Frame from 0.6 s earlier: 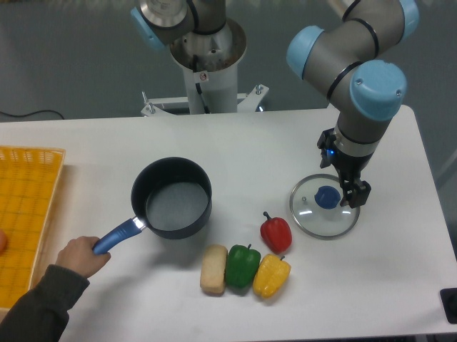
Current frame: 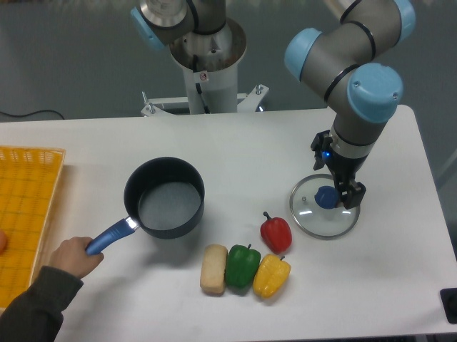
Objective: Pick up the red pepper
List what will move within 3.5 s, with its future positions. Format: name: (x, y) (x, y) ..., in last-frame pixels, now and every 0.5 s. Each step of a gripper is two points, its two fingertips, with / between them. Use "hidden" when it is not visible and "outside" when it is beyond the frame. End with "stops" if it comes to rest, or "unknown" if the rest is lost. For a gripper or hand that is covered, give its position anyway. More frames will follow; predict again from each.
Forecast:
dark saucepan with blue handle: (160, 201) (162, 203) (164, 204) (166, 206) stops
gripper: (338, 204)/(319, 169) (335, 210)/(305, 183) (323, 216)/(285, 200) (315, 219)/(276, 216) (306, 232)/(268, 234) (301, 234)/(265, 237) (295, 237)/(266, 240) (287, 238)/(274, 240)

